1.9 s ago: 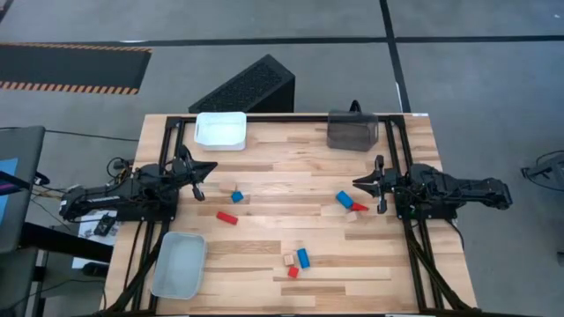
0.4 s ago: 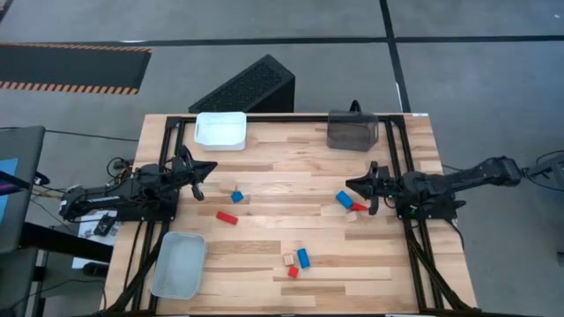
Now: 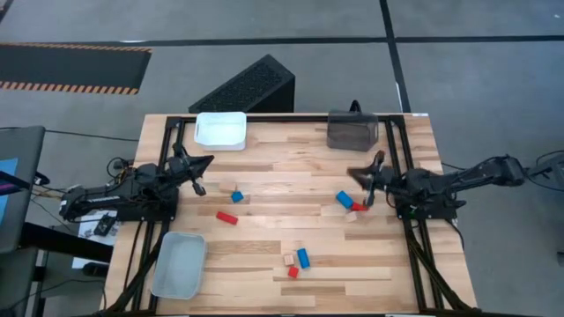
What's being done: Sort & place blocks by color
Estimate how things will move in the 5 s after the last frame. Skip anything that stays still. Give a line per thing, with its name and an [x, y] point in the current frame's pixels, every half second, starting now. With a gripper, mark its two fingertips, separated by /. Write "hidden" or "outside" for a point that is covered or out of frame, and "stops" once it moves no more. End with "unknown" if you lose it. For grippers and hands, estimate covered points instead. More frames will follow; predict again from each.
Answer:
blue rectangular block: [345, 199] [345, 199] [345, 199] [345, 199] [343, 198] [343, 198] [344, 198] [342, 195] [331, 183] [302, 162] [256, 139]
robot's right gripper: [347, 169]/[348, 165] [345, 160]/[347, 156] [347, 160]/[355, 152] [338, 184]/[345, 176] [341, 208]/[349, 199] [341, 205]/[349, 195] [339, 201]/[348, 192] [342, 200]/[350, 193] [337, 195]/[341, 190] [300, 161]/[304, 156] [252, 143]/[256, 137]

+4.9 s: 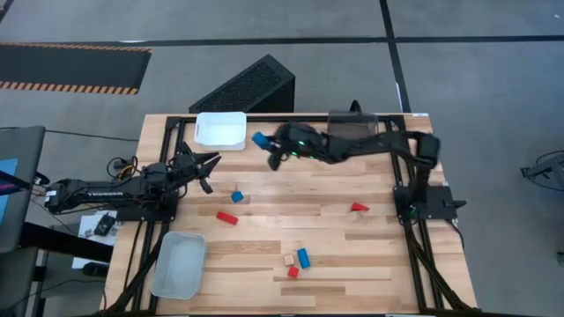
blue rectangular block: [262, 141] [235, 134] [234, 127] [234, 128] [233, 140] stops
robot's left gripper: [219, 154]/[221, 156] [219, 153]/[220, 156] [217, 151]/[219, 154] [217, 151]/[219, 153] [217, 151]/[219, 154] [222, 165]/[224, 167] [228, 180]/[228, 183] [223, 166]/[225, 169] stops
robot's right gripper: [260, 144]/[263, 139] [235, 137]/[239, 131] [233, 131]/[237, 126] [233, 132]/[239, 126] [233, 134]/[241, 125] [263, 158]/[267, 148] [293, 218]/[293, 206] [267, 198]/[269, 185] [245, 202]/[246, 188] [236, 204]/[237, 189] [236, 203]/[236, 188]

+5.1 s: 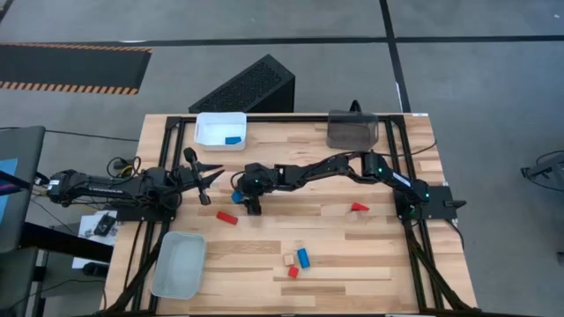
small blue block: [237, 196] [237, 198] [243, 197] [256, 194] [261, 197] [263, 200] [264, 203] [264, 202] [264, 197] [264, 191] hidden
robot's left gripper: [224, 166]/[225, 170] [224, 166]/[225, 170] [224, 167]/[225, 170] [226, 174]/[227, 180] [234, 189]/[233, 198] [264, 194]/[263, 207] [272, 196]/[271, 209] [271, 201]/[271, 204] [270, 193]/[270, 197] [268, 188]/[269, 192] [252, 157]/[254, 162]
robot's right gripper: [236, 204]/[236, 189] [238, 204]/[239, 190] [243, 201]/[244, 195] [256, 198]/[256, 193] [265, 206]/[263, 201] [267, 208]/[265, 203] [266, 208]/[264, 203] [266, 207]/[264, 202] [265, 200]/[263, 192] [271, 206]/[268, 199] [274, 202]/[273, 196]

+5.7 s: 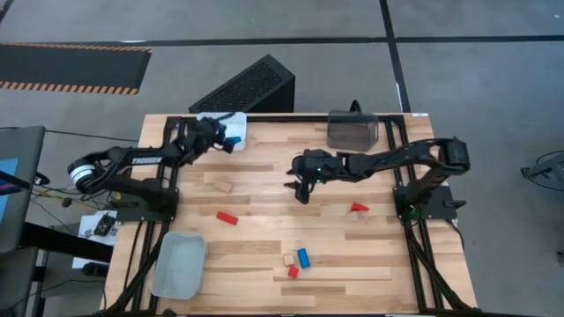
robot's left gripper: [222, 125]/[226, 127] [222, 126]/[229, 130] [246, 122]/[251, 128] [247, 116]/[253, 122] [246, 112]/[252, 119] [255, 119]/[260, 126] [271, 154]/[273, 162] [274, 198]/[273, 209] [271, 207]/[270, 218] [271, 205]/[270, 215] [272, 201]/[271, 212]
robot's right gripper: [284, 185]/[287, 174] [287, 189]/[290, 177] [289, 183]/[292, 176] [306, 185]/[310, 179] [297, 179]/[304, 170] [294, 201]/[300, 190] [298, 223]/[303, 211] [296, 250]/[299, 237] [303, 258]/[306, 245] [325, 269]/[320, 254] [321, 260]/[312, 249]

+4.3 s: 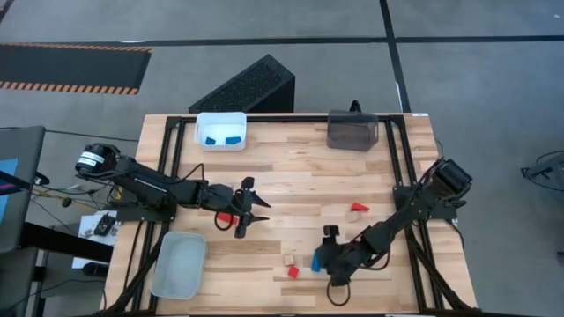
blue rectangular block: [316, 262] [309, 260] [303, 257] [308, 259] [302, 257] [278, 247] [278, 247] [278, 247] [276, 236] [273, 216] [269, 196]
natural wood cube: [289, 260] [289, 260] [289, 260] [289, 260] [284, 259] [262, 255] stops
robot's left gripper: [271, 207]/[270, 217] [272, 204]/[271, 214] [272, 200]/[271, 211] [271, 198]/[271, 209] [271, 194]/[272, 205] [271, 194]/[272, 205] [271, 194]/[272, 205] [272, 194]/[272, 205] [271, 194]/[272, 204] [259, 175]/[263, 185] [255, 185]/[258, 195]
robot's right gripper: [317, 266]/[315, 251] [326, 265]/[318, 253] [311, 259]/[301, 249] [320, 267]/[309, 257] [317, 270]/[306, 260] [304, 261]/[295, 250] [281, 261]/[278, 246] [281, 257]/[279, 242] [279, 248]/[278, 240] [271, 220]/[272, 212] [271, 198]/[272, 190]

